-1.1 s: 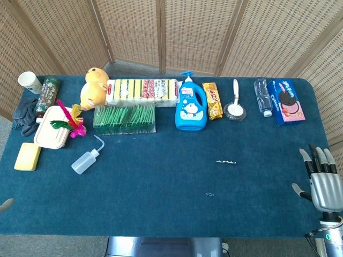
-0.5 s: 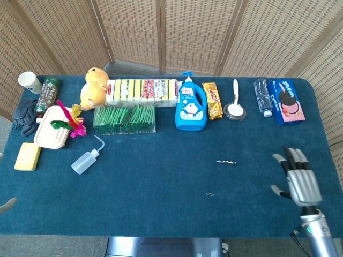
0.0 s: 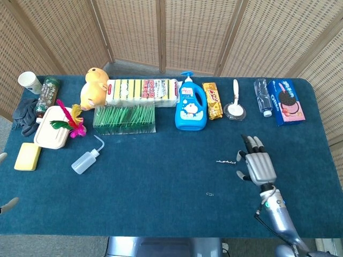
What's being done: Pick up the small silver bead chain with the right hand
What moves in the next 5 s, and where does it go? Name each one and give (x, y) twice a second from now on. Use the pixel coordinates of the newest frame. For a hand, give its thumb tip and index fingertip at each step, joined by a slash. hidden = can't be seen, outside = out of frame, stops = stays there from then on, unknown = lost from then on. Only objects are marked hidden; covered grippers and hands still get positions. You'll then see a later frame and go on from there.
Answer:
small silver bead chain: (226, 162) (226, 162) (226, 162) (226, 162) (226, 162) (226, 162) (226, 161) (226, 162) (217, 164) (209, 171) (199, 184)
left robot hand: (18, 199)/(6, 154) (16, 199)/(3, 153) (14, 198)/(0, 154) (14, 198)/(0, 155) (13, 199)/(0, 156) (14, 199)/(0, 156) (14, 200)/(0, 156) (13, 200)/(0, 157) (14, 200)/(0, 157) (16, 201)/(4, 156) (17, 201)/(6, 156)
right robot hand: (237, 171)/(237, 160) (223, 165)/(223, 155) (220, 165)/(219, 154) (219, 164)/(219, 157) (219, 164)/(219, 157) (219, 163)/(219, 159) (219, 163)/(219, 159) (219, 163)/(219, 160) (212, 166)/(212, 162) (205, 173)/(206, 169) (198, 185)/(198, 181)

